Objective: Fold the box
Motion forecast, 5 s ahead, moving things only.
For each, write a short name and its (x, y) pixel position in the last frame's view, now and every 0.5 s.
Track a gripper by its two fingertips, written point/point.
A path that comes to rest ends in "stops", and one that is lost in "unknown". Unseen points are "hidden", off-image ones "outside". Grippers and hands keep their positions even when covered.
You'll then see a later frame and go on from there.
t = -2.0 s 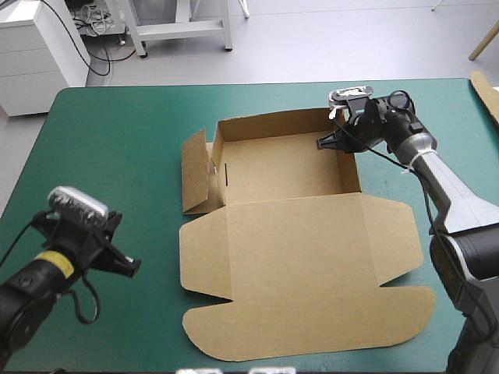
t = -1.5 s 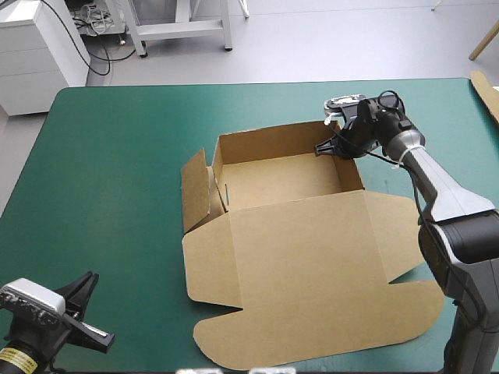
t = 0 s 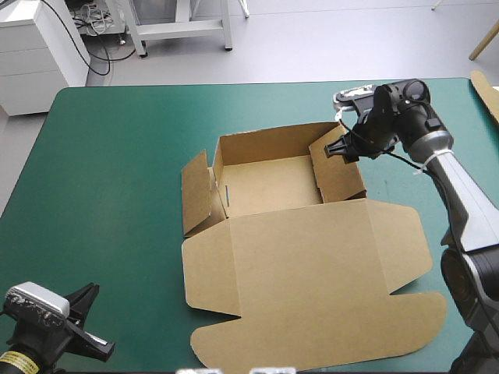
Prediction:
brown cardboard box: (304, 250) (305, 249) (312, 235) (324, 209) (327, 208) (327, 208) (327, 208) (327, 208) (327, 208) (326, 209) (324, 212)
left gripper: (92, 284)/(99, 287) (92, 284)/(99, 287) (92, 284)/(99, 287) (89, 282)/(106, 290) (89, 266)/(123, 280) (104, 230)/(139, 239) (115, 202)/(134, 214) (153, 183)/(160, 194) (176, 174)/(180, 182) (186, 174)/(189, 181) (197, 171)/(199, 177)
right gripper: (345, 161)/(367, 156) (341, 178)/(357, 174) (358, 159)/(364, 158) (382, 136)/(388, 135) (387, 136)/(393, 135) (387, 136)/(393, 135) (387, 136)/(393, 135) (387, 136)/(393, 135) (387, 136)/(393, 135) (384, 136)/(390, 136) (376, 138)/(382, 138)

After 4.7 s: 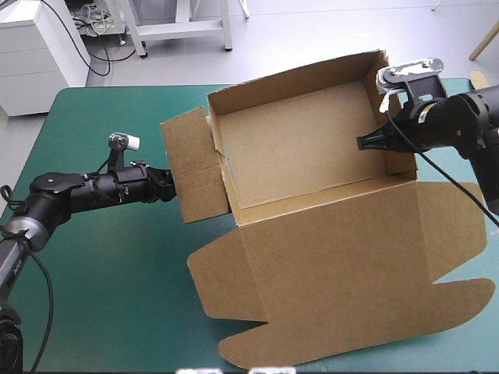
brown cardboard box: (325, 210) (324, 214) (317, 217) (301, 220) (288, 226) (275, 233) (269, 240) (269, 247) (268, 249) (269, 246) (273, 244)
left gripper: (191, 175)/(193, 181) (199, 166)/(201, 172) (206, 156)/(208, 163) (209, 155)/(210, 162) (197, 160)/(199, 165) (186, 164)/(188, 169) (186, 167)/(185, 171) (194, 170)/(189, 172) (196, 171)/(191, 172) (205, 177)/(190, 177) (209, 176)/(189, 176)
right gripper: (382, 137)/(388, 136) (373, 139)/(379, 138) (362, 139)/(368, 139) (345, 142)/(351, 141) (332, 149)/(338, 148) (319, 156)/(325, 155) (314, 163)/(320, 162) (315, 170)/(321, 169) (314, 172)/(321, 171) (309, 173)/(323, 169) (304, 168)/(323, 162)

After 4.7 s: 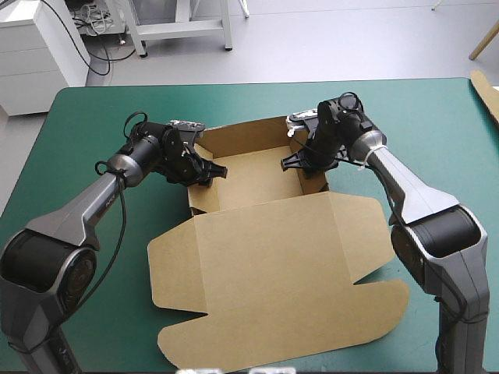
left gripper: (209, 181)/(189, 179) (210, 174)/(189, 174) (210, 170)/(189, 170) (210, 167)/(189, 168) (207, 167)/(187, 167) (202, 166)/(182, 166) (191, 152)/(177, 162) (145, 155)/(147, 168) (105, 189)/(115, 194) (105, 228)/(114, 233) (106, 267)/(113, 271)
right gripper: (306, 174)/(324, 168) (302, 164)/(322, 159) (302, 158)/(322, 153) (303, 153)/(324, 149) (303, 151)/(324, 146) (304, 148)/(325, 143) (308, 140)/(329, 136) (319, 127)/(332, 138) (325, 123)/(331, 146) (319, 134)/(325, 148) (313, 145)/(320, 150)

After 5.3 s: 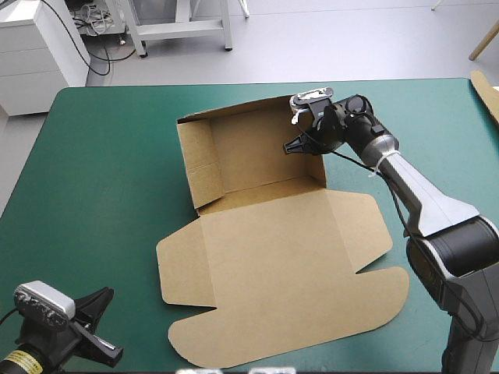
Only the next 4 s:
brown cardboard box: (273, 236) (298, 220) (348, 211) (414, 215) (427, 213) (429, 211) (432, 210) stops
right gripper: (310, 151)/(317, 150) (349, 146)/(355, 146) (408, 149)/(415, 150) (492, 165)/(497, 167) (497, 171)/(497, 174) (457, 162)/(458, 172) (417, 153)/(419, 171) (380, 150)/(388, 173) (397, 227)/(477, 227)

